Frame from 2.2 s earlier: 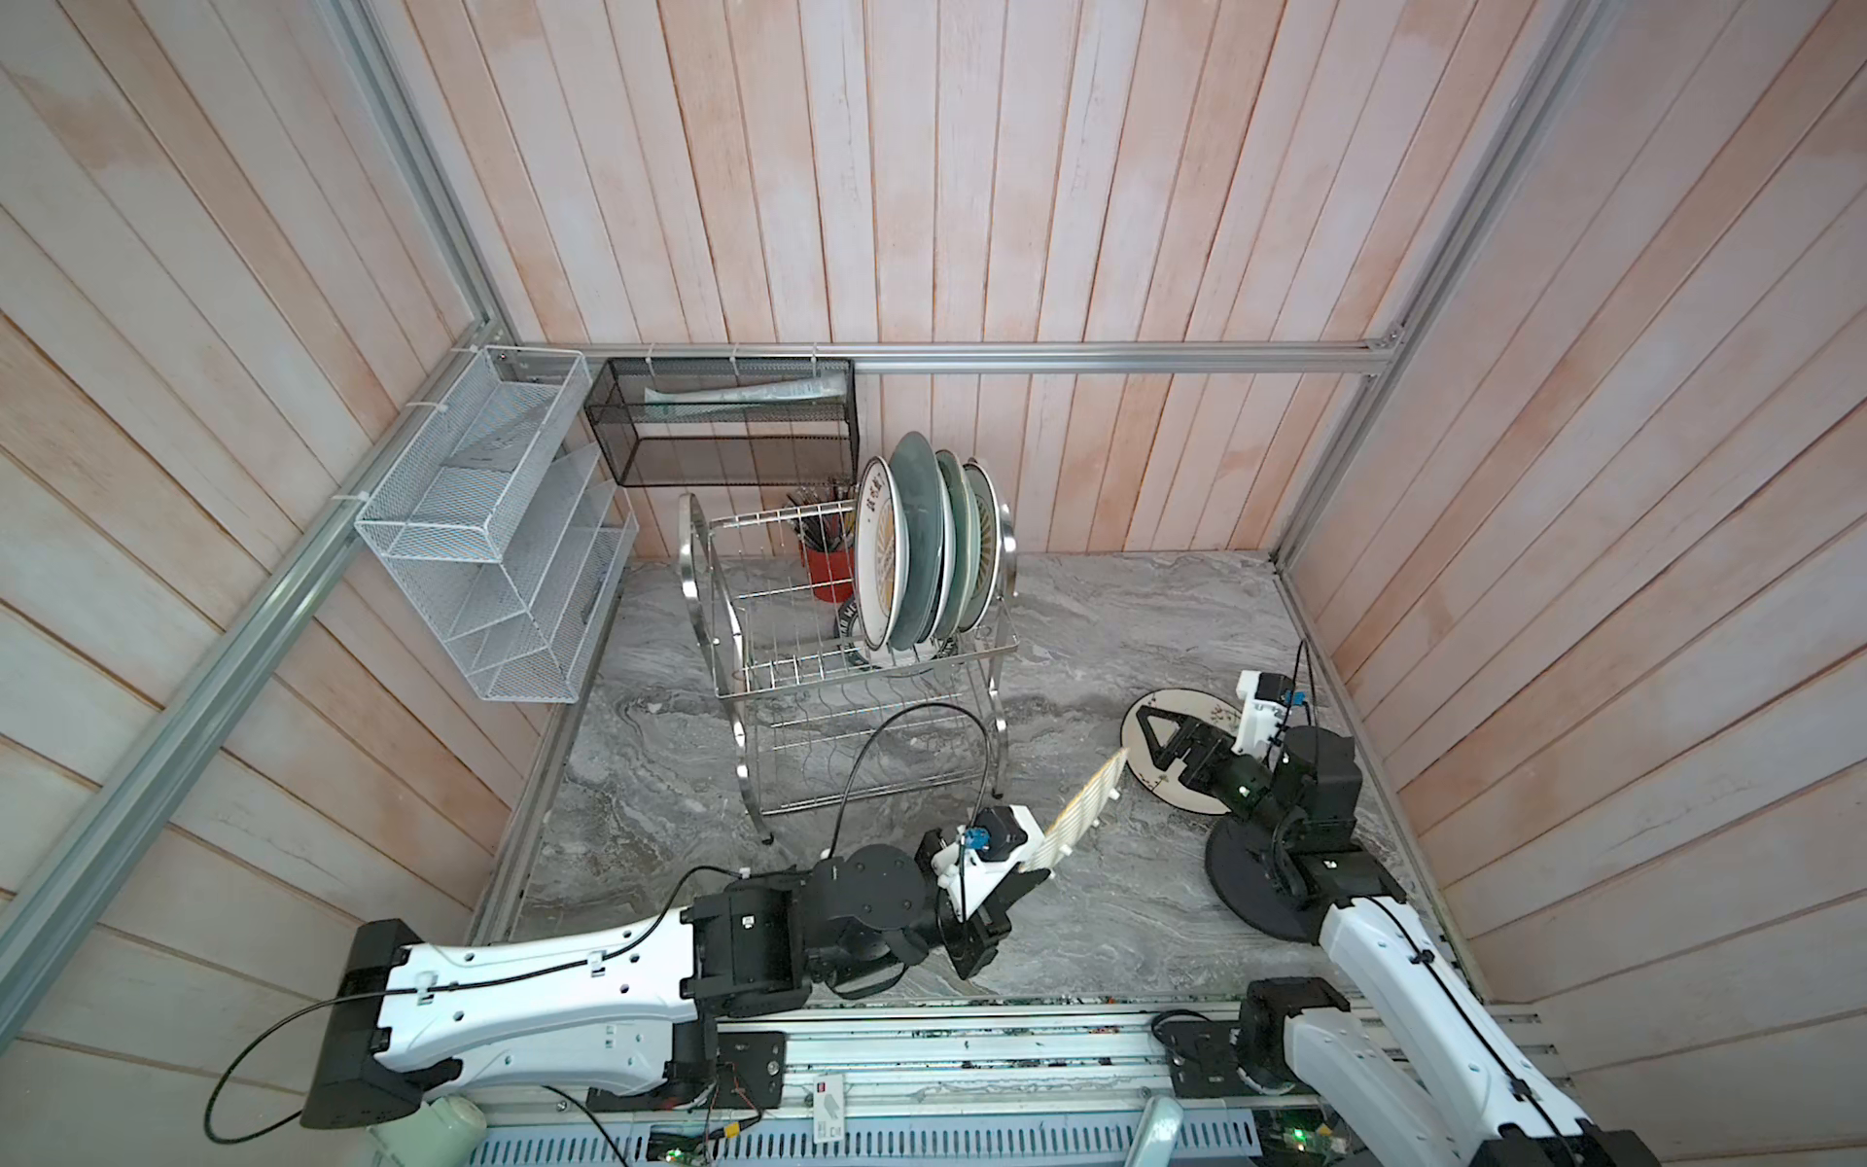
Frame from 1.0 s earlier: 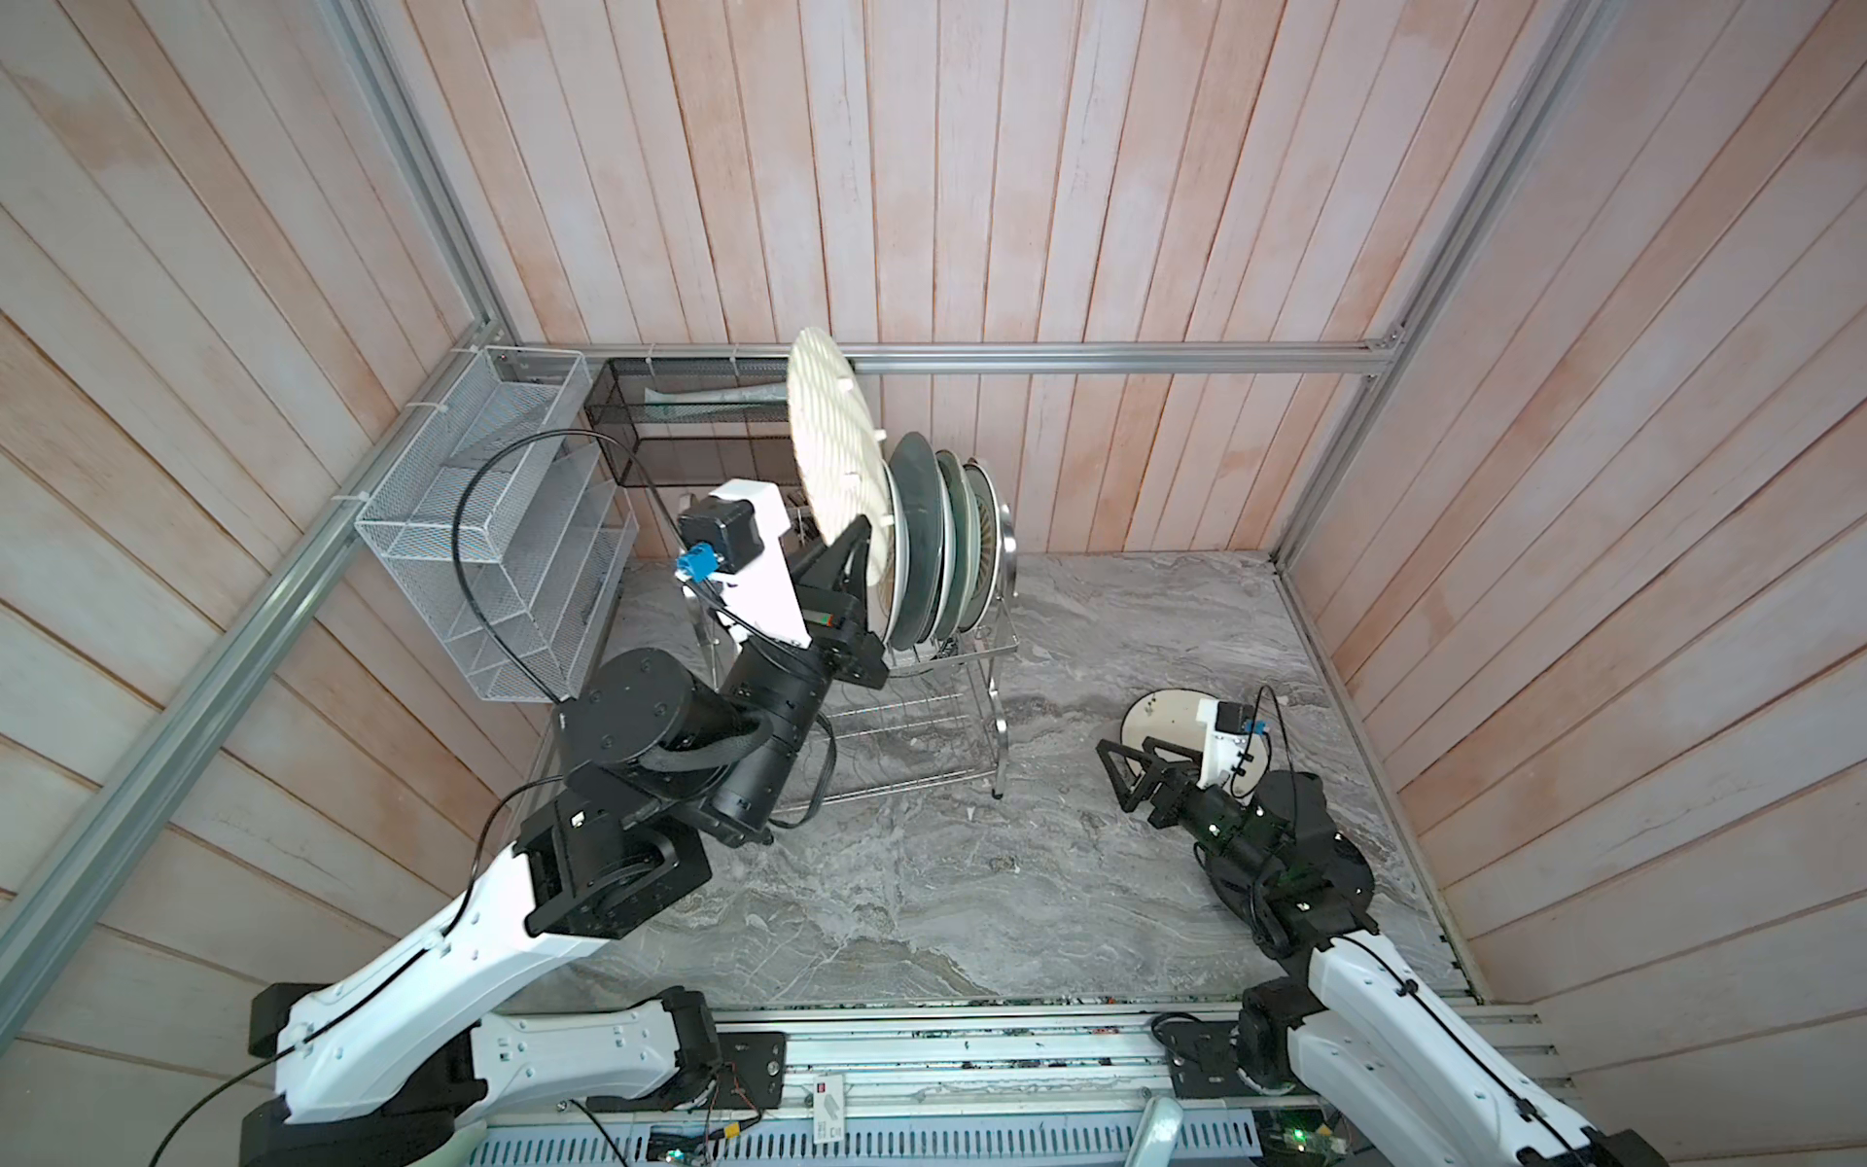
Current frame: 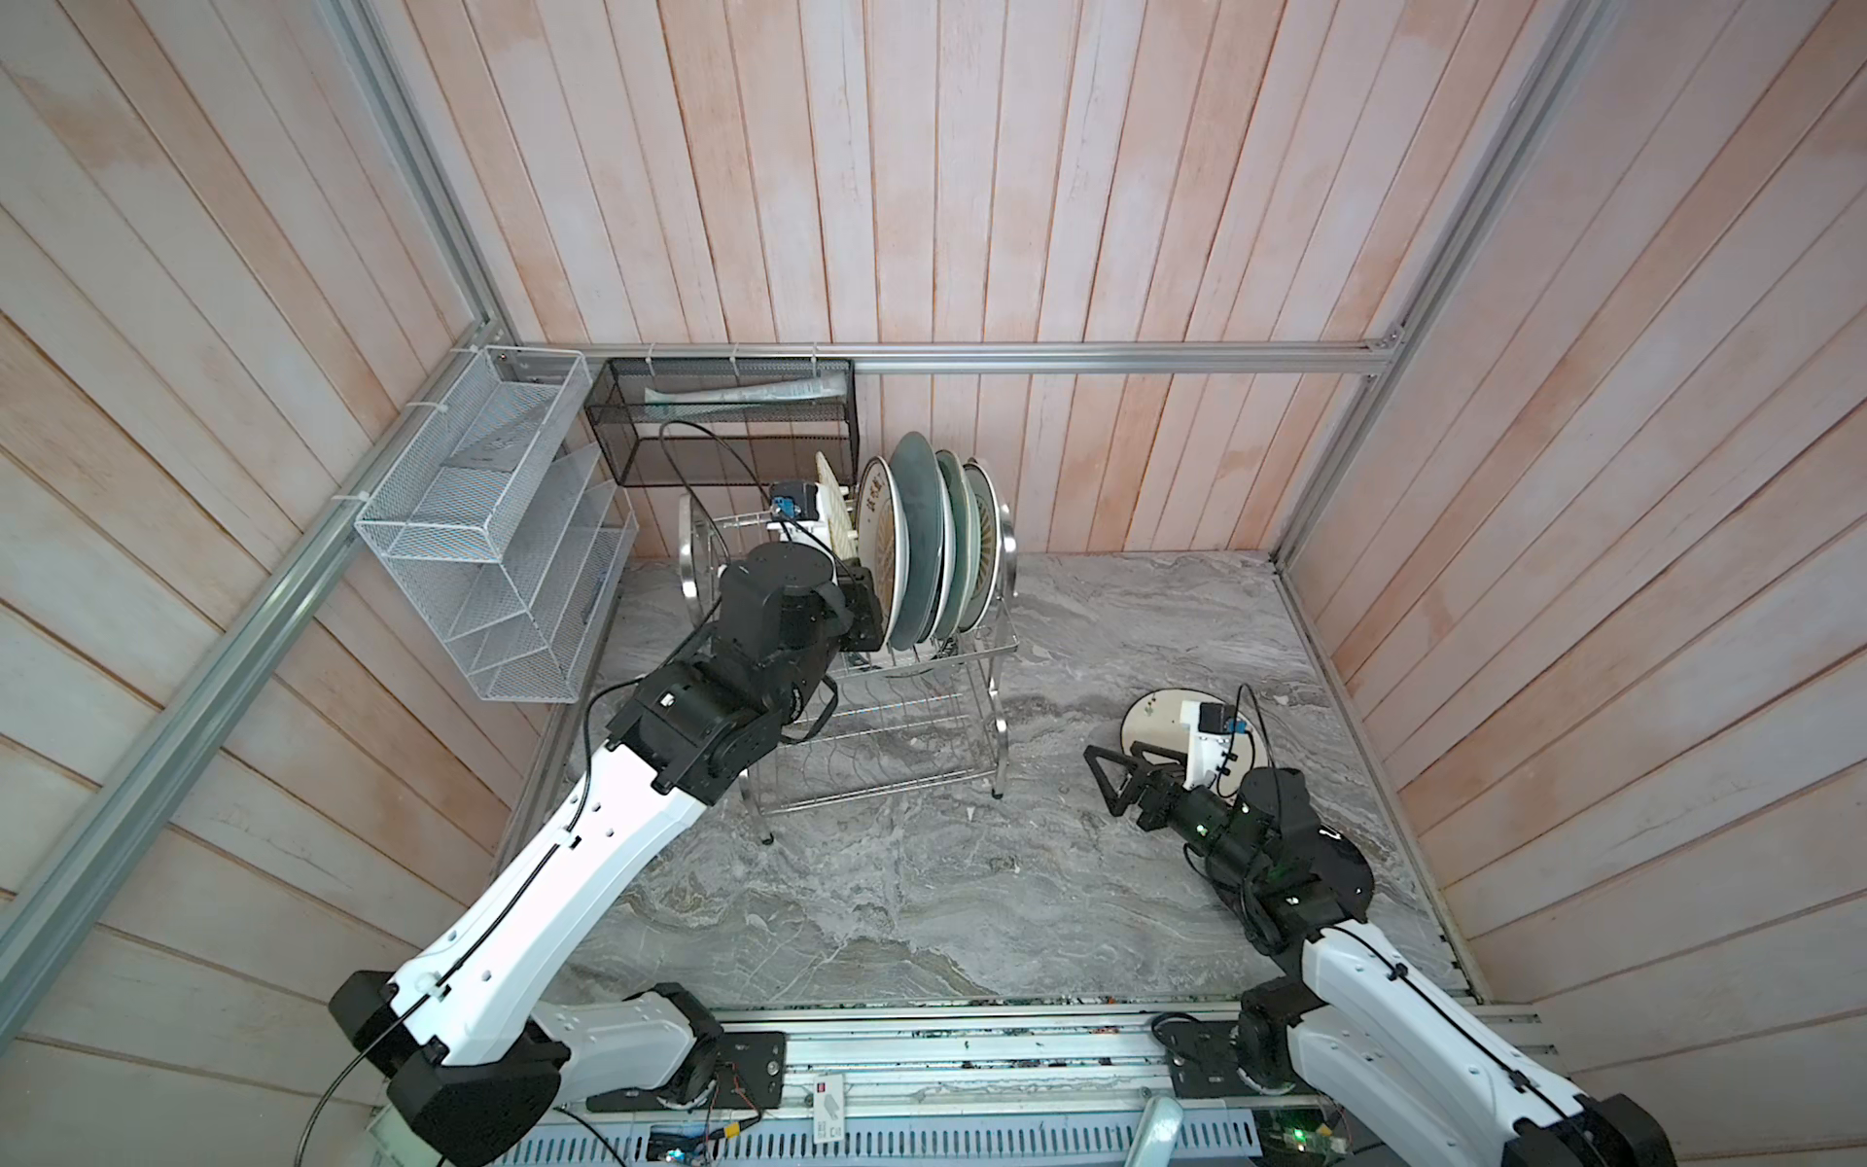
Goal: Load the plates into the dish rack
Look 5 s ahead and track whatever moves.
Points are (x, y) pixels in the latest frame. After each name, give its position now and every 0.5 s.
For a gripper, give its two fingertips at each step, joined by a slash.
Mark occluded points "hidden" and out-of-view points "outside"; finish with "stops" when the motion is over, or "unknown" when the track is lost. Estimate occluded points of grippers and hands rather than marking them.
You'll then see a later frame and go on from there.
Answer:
robot's left gripper: (850, 565)/(856, 565) (855, 578)/(860, 578) (857, 575)/(863, 575) (848, 578)/(853, 578) (850, 583)/(856, 584) (849, 580)/(858, 580) (844, 596)/(868, 595) (840, 585)/(878, 583) (821, 561)/(864, 558) (768, 646)/(837, 668) (808, 766)/(869, 817)
robot's right gripper: (1090, 749)/(1130, 744) (1089, 750)/(1129, 745) (1087, 751)/(1127, 746) (1086, 751)/(1126, 747) (1084, 752)/(1124, 749) (1083, 753)/(1123, 749) (1083, 753)/(1123, 749) (1083, 753)/(1124, 748) (1089, 750)/(1128, 740) (1100, 745)/(1137, 730) (1121, 770)/(1155, 788)

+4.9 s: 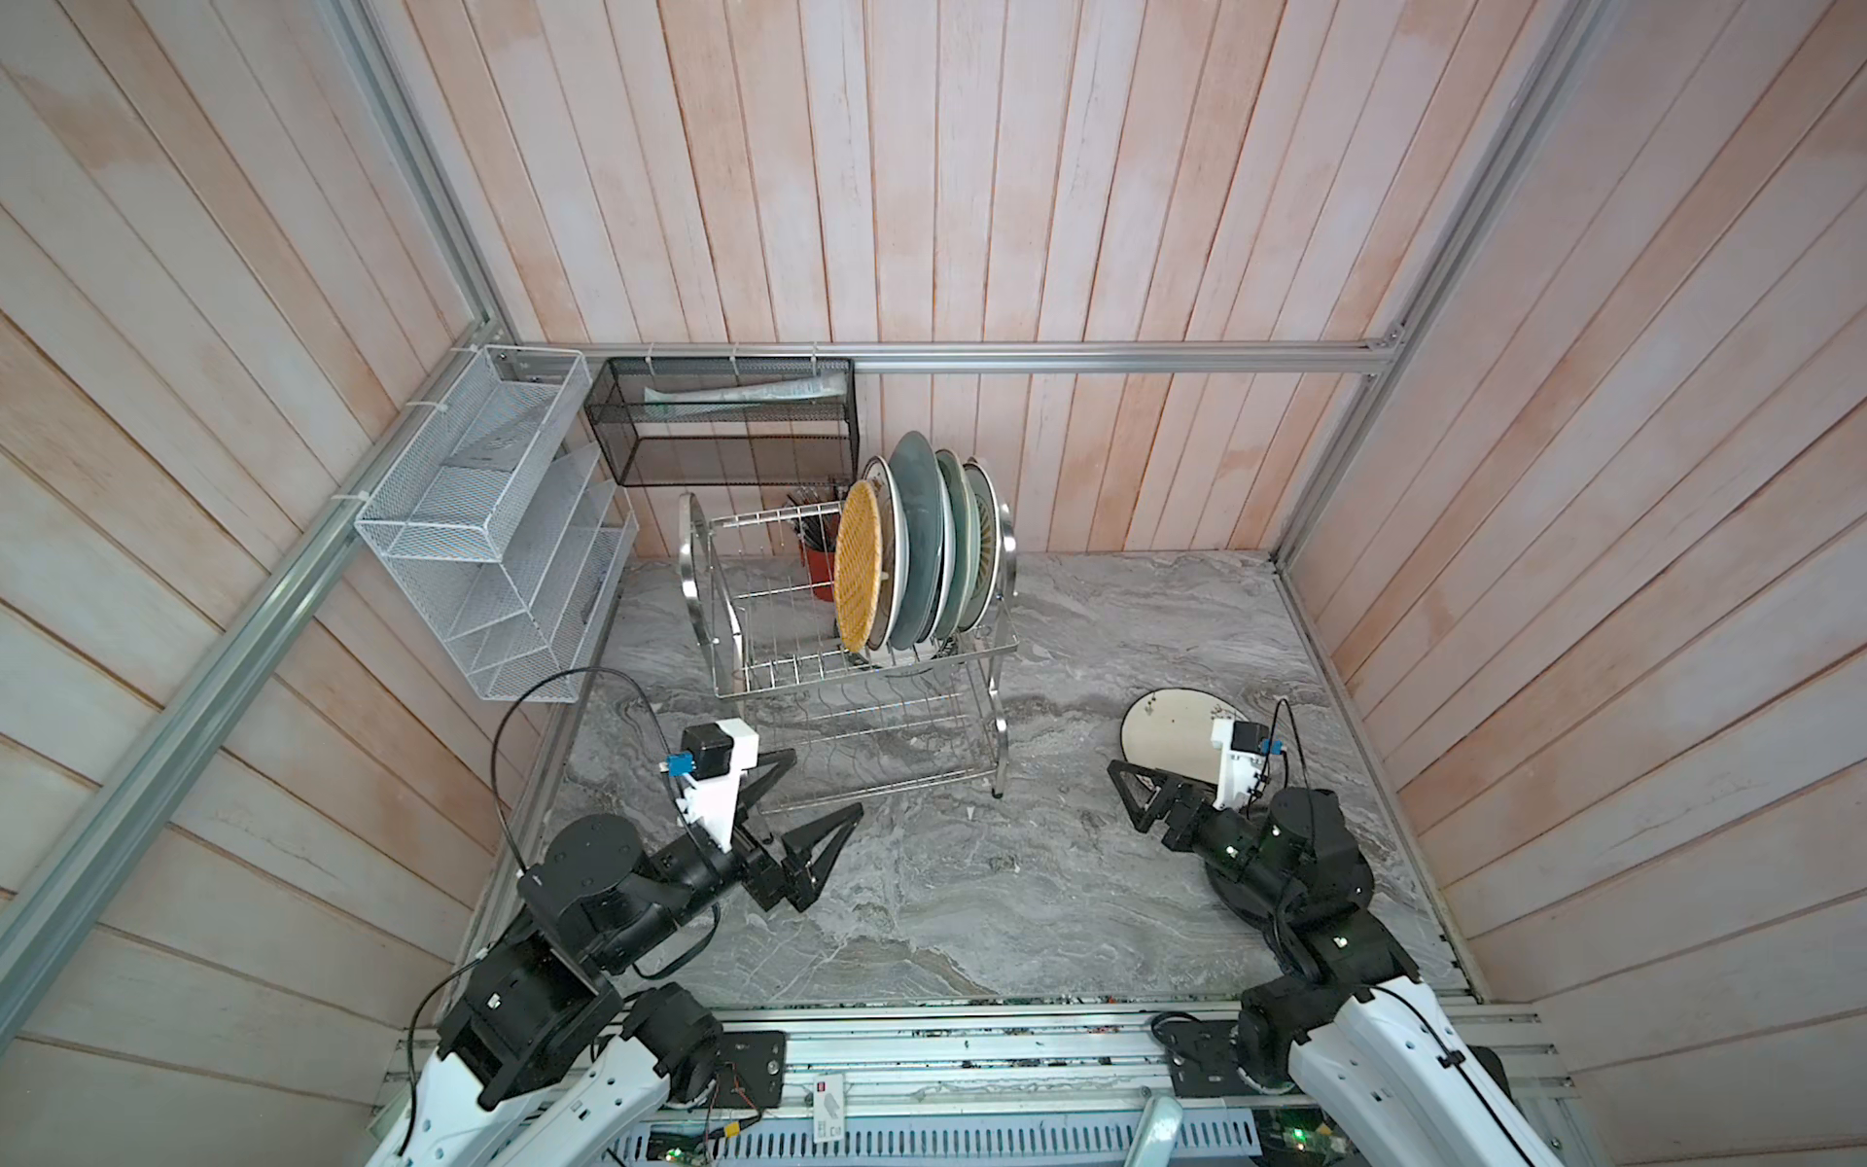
cream floral plate: (1193, 750) (1193, 750) (1193, 750) (1193, 750) (1192, 739) (1183, 731) (1156, 729) (1131, 726) (1116, 725) (1107, 737) (1103, 743)
robot's left gripper: (797, 755)/(861, 808) (811, 780)/(869, 826) (813, 783)/(870, 829) (823, 786)/(876, 836) (821, 787)/(875, 838) (818, 786)/(871, 837) (816, 784)/(871, 833) (848, 780)/(894, 826) (968, 832)/(1018, 899) (1049, 833)/(1089, 913) (1090, 807)/(1107, 858)
robot's right gripper: (1114, 765)/(1150, 773) (1145, 788)/(1158, 829) (1170, 798)/(1169, 839) (1183, 779)/(1176, 820) (1183, 769)/(1179, 786) (1184, 772)/(1184, 774) (1178, 784)/(1178, 785) (1159, 768)/(1160, 769) (1150, 774)/(1151, 775) (1145, 784)/(1146, 785) (1143, 791)/(1144, 793)

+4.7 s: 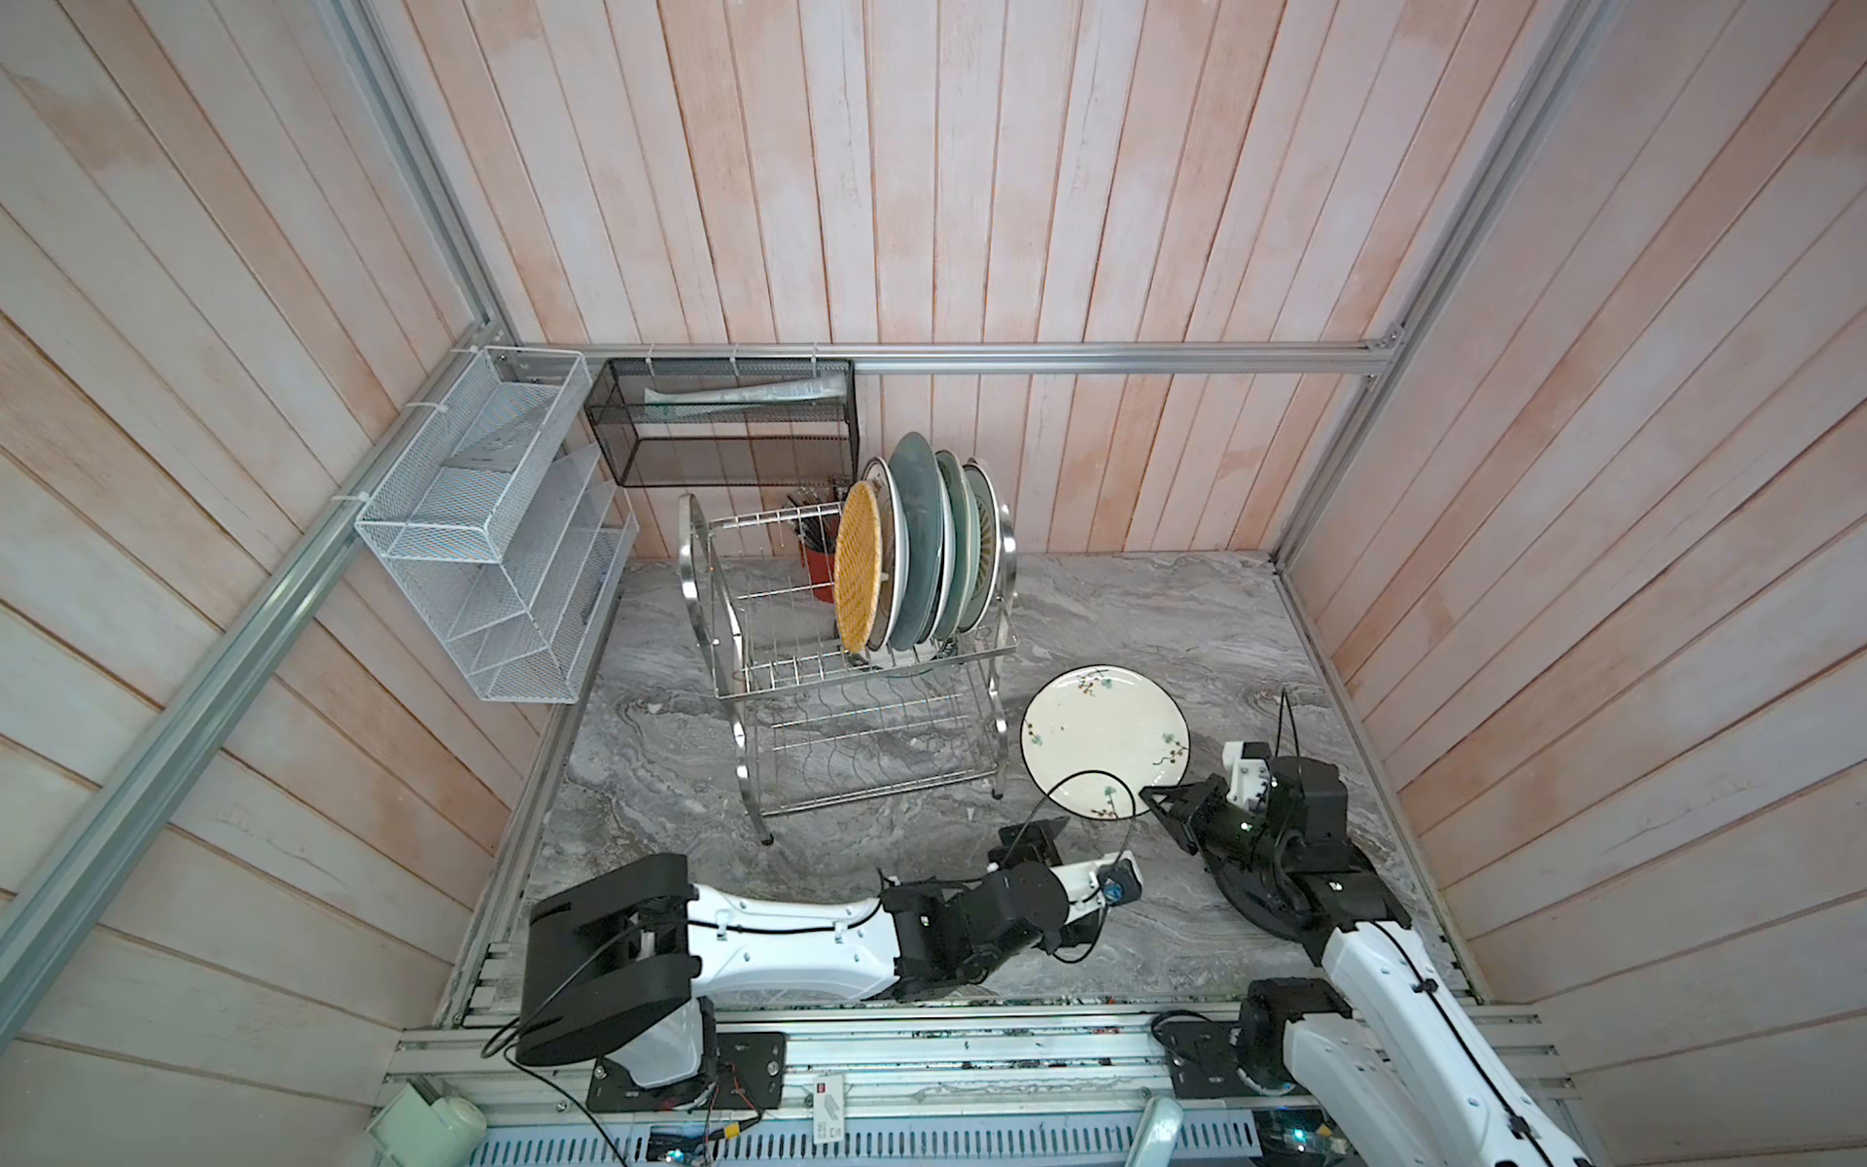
cream floral plate: (1103, 741) (1103, 744) (1103, 744) (1094, 756) (1091, 767) (1074, 771) (1057, 775) (1042, 719) (1016, 607) (932, 540) (852, 536)
robot's left gripper: (1068, 820)/(1097, 889) (1097, 810)/(1108, 851) (1096, 791)/(1101, 807) (1093, 807)/(1094, 810) (1090, 824)/(1092, 827) (1072, 847)/(1075, 852) (1016, 852)/(1019, 857) (1008, 782)/(1013, 788) (996, 677)/(1001, 681) (838, 475)/(846, 476) (800, 453)/(806, 452)
robot's right gripper: (1144, 787)/(1145, 789) (1142, 792)/(1143, 793) (1142, 794)/(1143, 795) (1141, 780)/(1149, 800) (1152, 710)/(1175, 749) (1164, 688)/(1190, 717) (1139, 731)/(1156, 737) (1102, 776)/(1123, 751) (1104, 794)/(1128, 757) stops

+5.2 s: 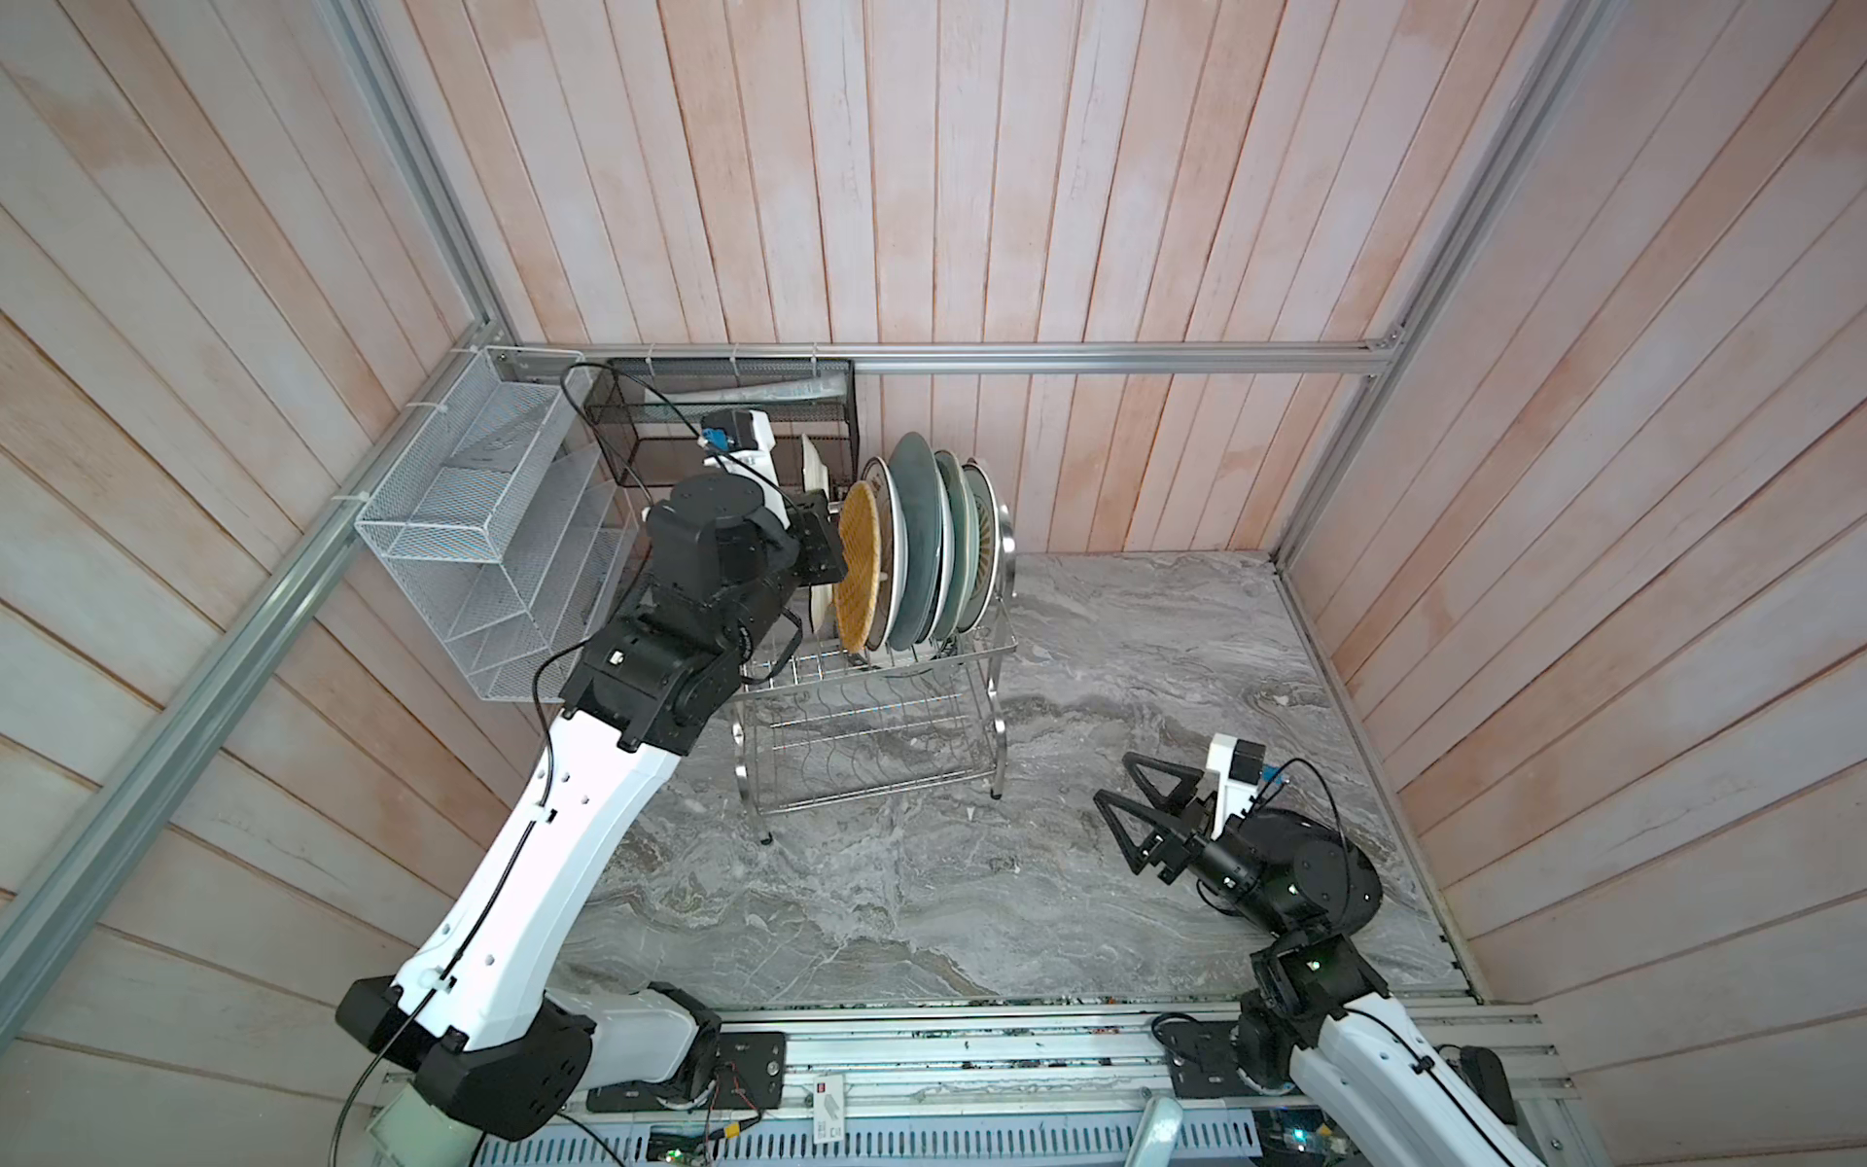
robot's left gripper: (816, 496)/(821, 495) (821, 511)/(826, 510) (827, 512)/(832, 511) (841, 528)/(846, 527) (836, 535)/(855, 532) (831, 532)/(862, 526) (766, 520)/(809, 514) (801, 731)/(849, 784) (870, 799)/(917, 855) stops
robot's right gripper: (1100, 797)/(1124, 761) (1095, 797)/(1120, 762) (1095, 796)/(1119, 762) (1094, 796)/(1119, 761) (1094, 796)/(1119, 762) (1094, 797)/(1119, 762) (1093, 793)/(1122, 761) (1098, 782)/(1130, 752) (1165, 712)/(1217, 740) (1337, 770)/(1367, 841) (1388, 845)/(1400, 921)

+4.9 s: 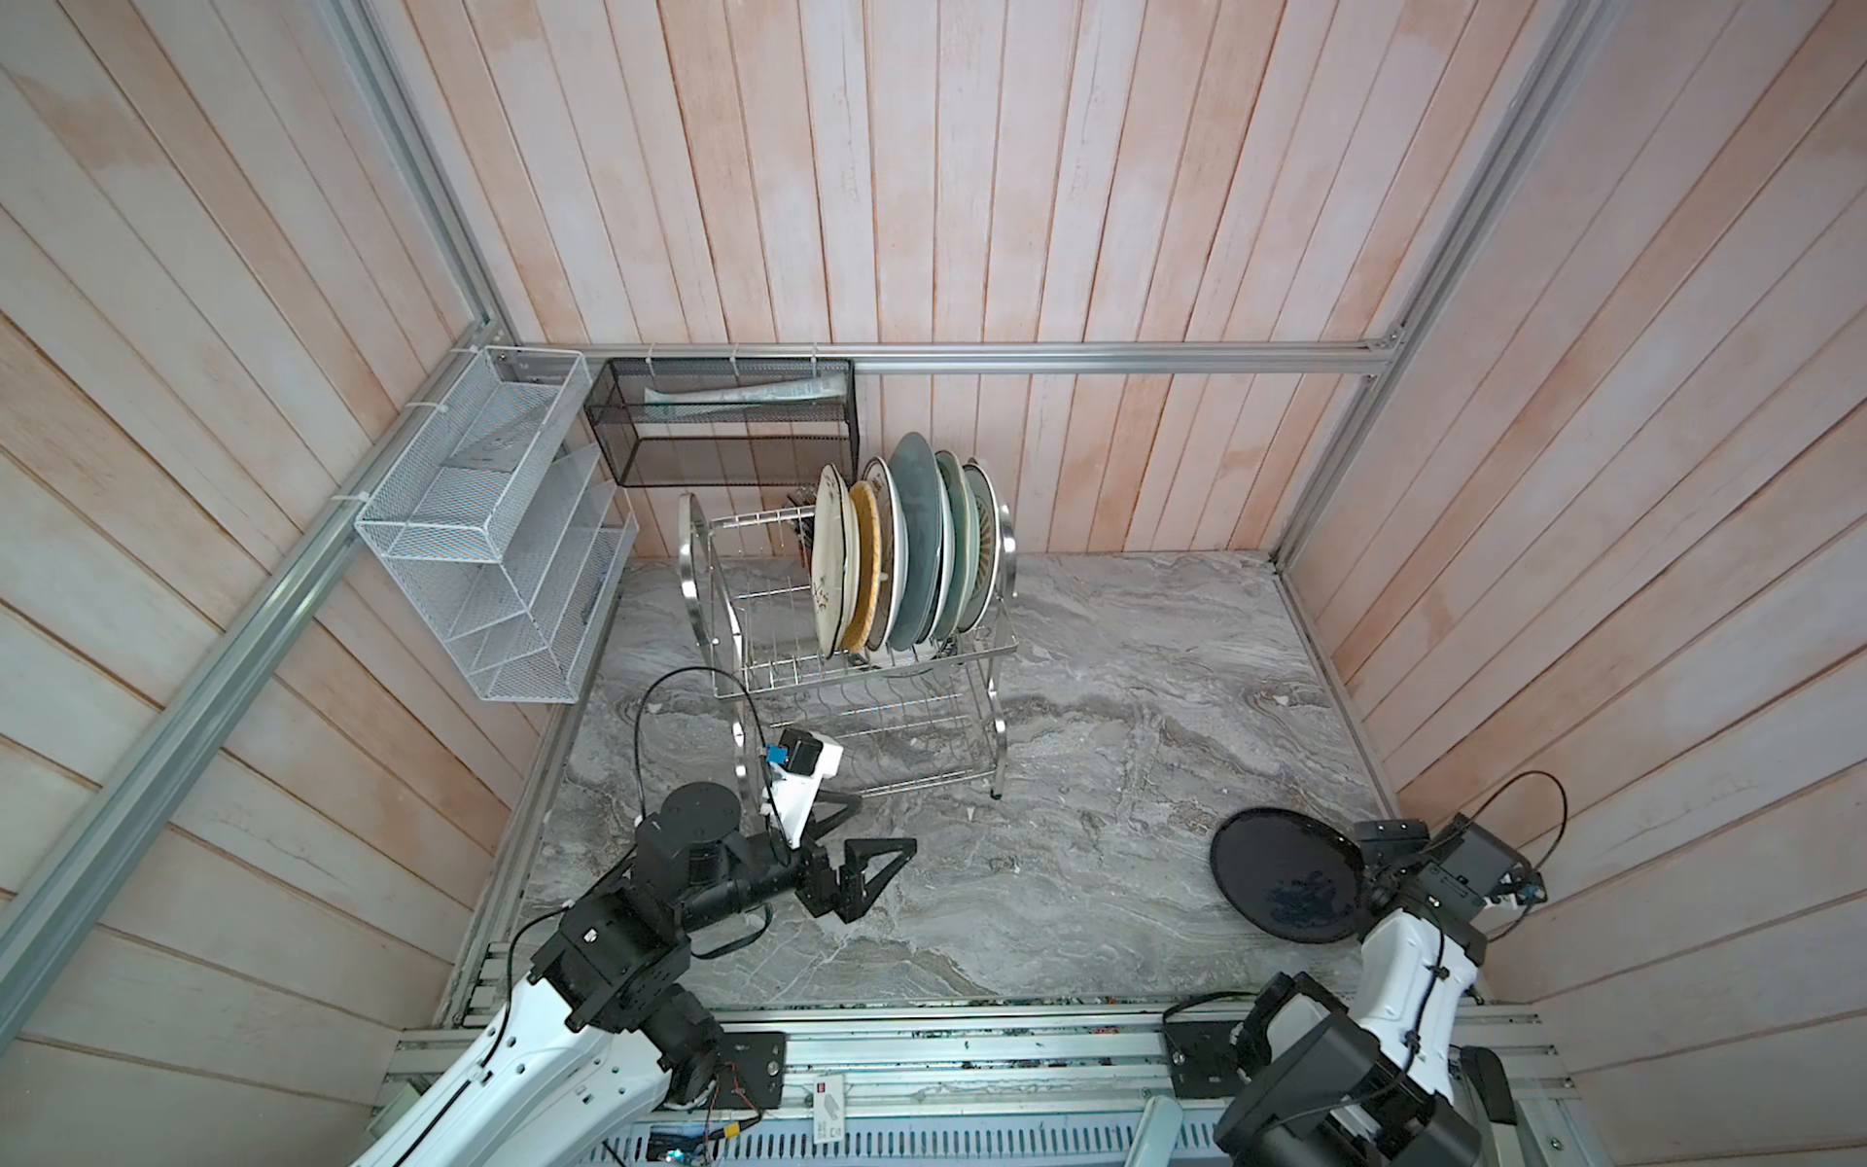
black plate: (1289, 875) (1272, 860) (1220, 816) (1176, 779) (1164, 767) (1162, 770) (1159, 770) (1148, 759) (1140, 759) stops
robot's left gripper: (863, 803)/(914, 847) (862, 803)/(912, 847) (861, 802)/(912, 845) (858, 799)/(910, 842) (853, 796)/(907, 839) (846, 792)/(901, 833) (838, 793)/(896, 832) (875, 798)/(927, 841) (1031, 859)/(1077, 945) (1103, 821)/(1117, 886) (1136, 806)/(1139, 839)
robot's right gripper: (1393, 831)/(1408, 908) (1354, 838)/(1363, 909) (1240, 801)/(1258, 849) (1199, 788)/(1213, 824) (1198, 801)/(1200, 811) (1205, 804)/(1205, 805) (1205, 802)/(1205, 803) (1198, 789)/(1198, 790) (1191, 792)/(1191, 793) stops

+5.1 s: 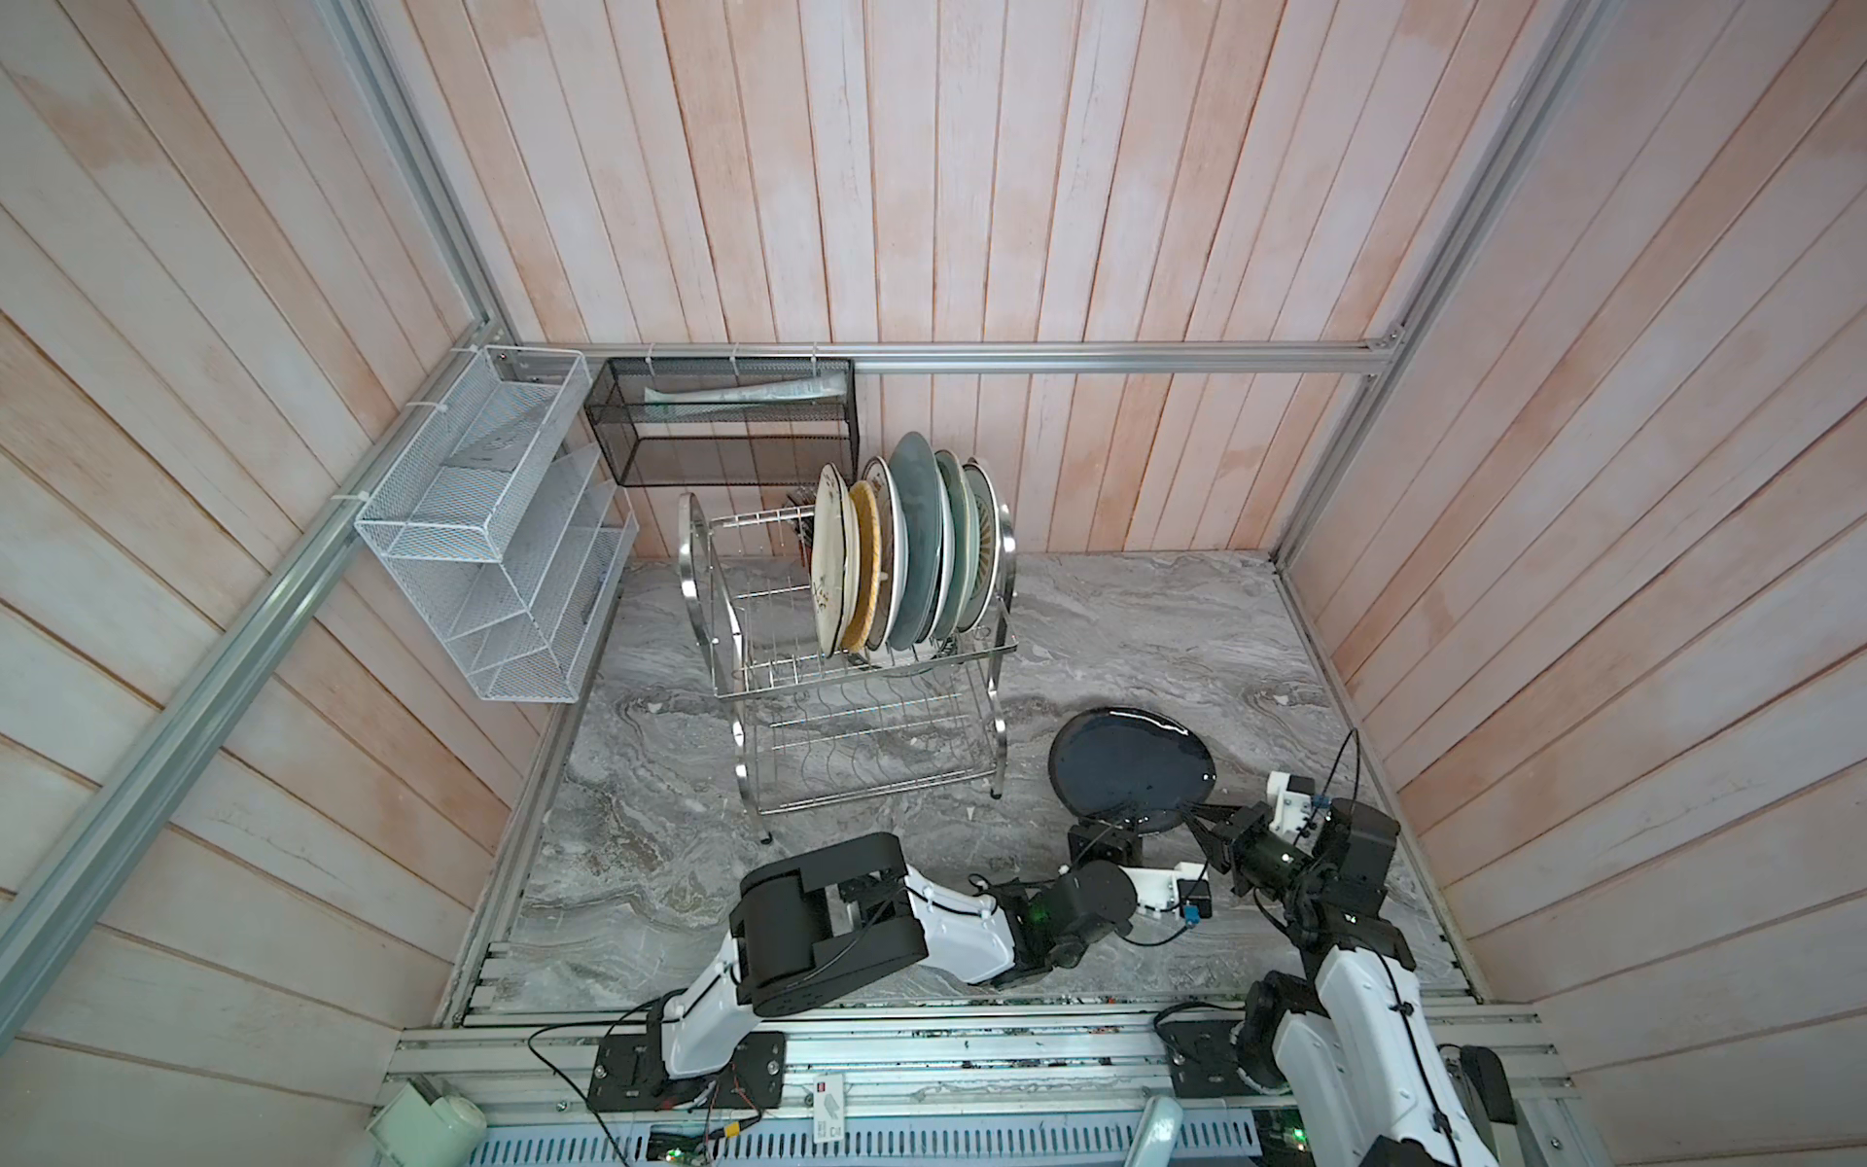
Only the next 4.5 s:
black plate: (1132, 767) (1127, 772) (1106, 785) (1085, 836) (1063, 863) (1033, 737) (957, 528) (820, 448) (792, 499) (804, 559)
robot's left gripper: (1134, 802)/(1137, 832) (1134, 806)/(1134, 812) (1110, 825)/(1111, 831) (1086, 876)/(1089, 884) (1039, 911)/(1041, 921) (1015, 813)/(1021, 825) (943, 577)/(953, 584) (768, 408)/(777, 409) (803, 497)/(809, 496) (800, 524)/(806, 523)
robot's right gripper: (1183, 802)/(1183, 803) (1184, 799)/(1185, 802) (1208, 725)/(1219, 766) (1233, 691)/(1249, 731) (1233, 694)/(1250, 732) (1195, 716)/(1214, 740) (1096, 739)/(1120, 733) (1074, 761)/(1101, 747) stops

